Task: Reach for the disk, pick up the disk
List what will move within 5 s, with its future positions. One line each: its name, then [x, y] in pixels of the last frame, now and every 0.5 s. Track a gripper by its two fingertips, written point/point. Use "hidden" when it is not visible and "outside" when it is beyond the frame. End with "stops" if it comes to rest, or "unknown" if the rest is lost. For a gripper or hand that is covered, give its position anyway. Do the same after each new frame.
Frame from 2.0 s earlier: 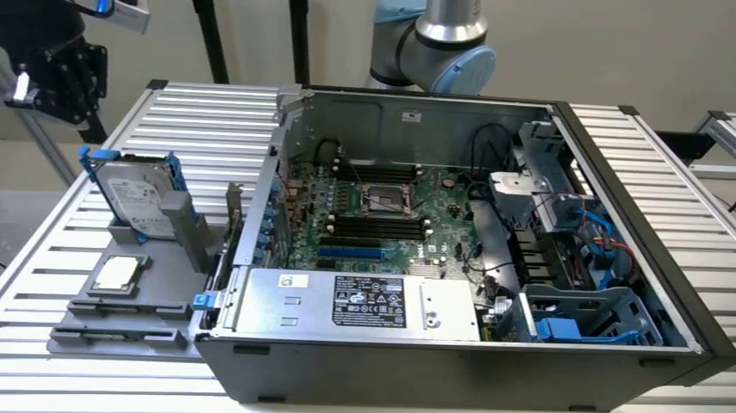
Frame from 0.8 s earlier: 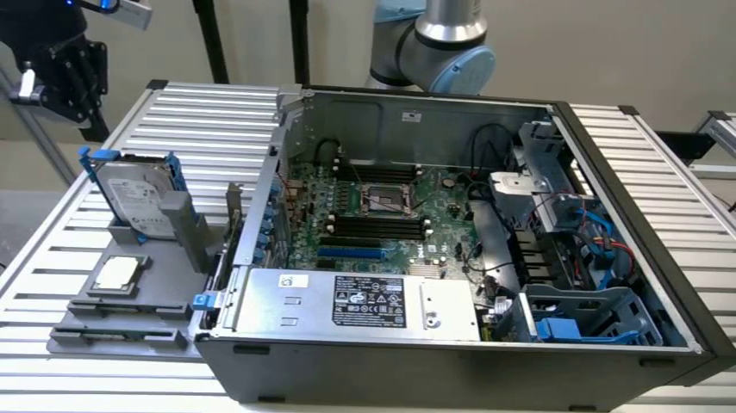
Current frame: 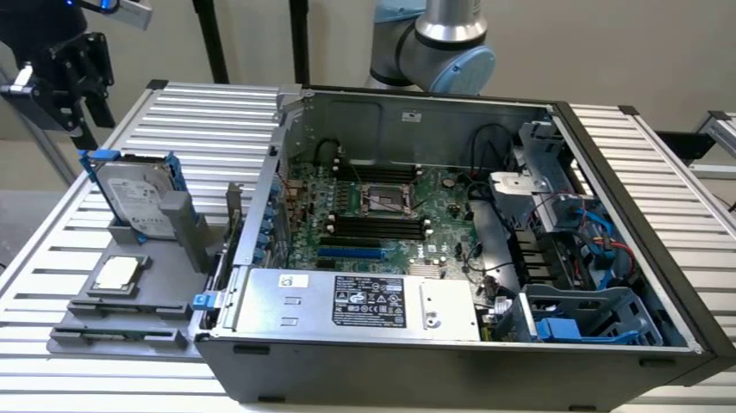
gripper: [60, 115]/[53, 142] [61, 114]/[54, 146] [65, 120]/[58, 152] [68, 127]/[62, 158] [71, 133]/[64, 164] [72, 138]/[66, 170] [74, 141]/[67, 173] [76, 144]/[70, 176] [78, 149]/[72, 180] stops

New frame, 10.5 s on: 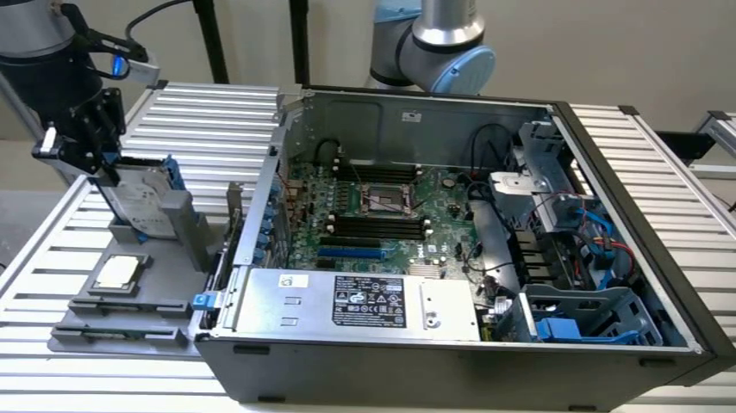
hard disk in blue caddy: [141, 198] [141, 198] [141, 198] [141, 198] [140, 195] [137, 185] [133, 173] [128, 159] [123, 145] [118, 131] [114, 115]
gripper: [79, 164]/[76, 181] [79, 164]/[76, 181] [79, 164]/[76, 181] [79, 164]/[76, 181] [77, 161]/[74, 177] [71, 149]/[67, 166] [63, 134]/[59, 151] [55, 117]/[50, 135] [45, 99]/[40, 117] [34, 80]/[29, 98] [25, 63]/[19, 81]

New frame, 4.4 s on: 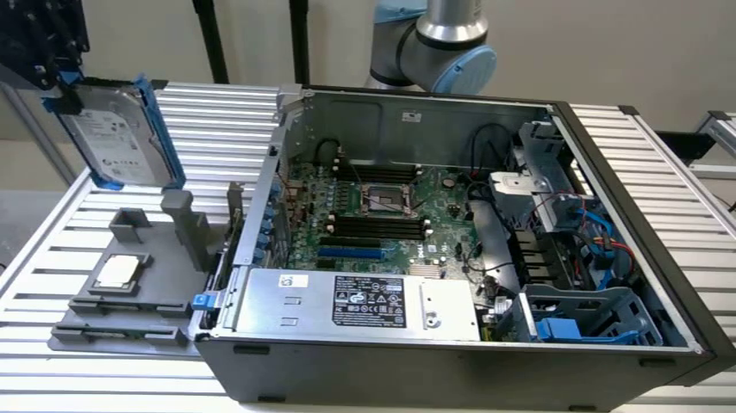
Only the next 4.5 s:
hard disk in blue caddy: [118, 134] [115, 119] [112, 103] [108, 87] [117, 73] [127, 58] [142, 44] [159, 35] [182, 32] [196, 40]
gripper: [36, 84]/[31, 102] [27, 67]/[22, 85] [22, 45]/[16, 63] [32, 22]/[26, 40] outside/[38, 16] outside outside outside outside outside

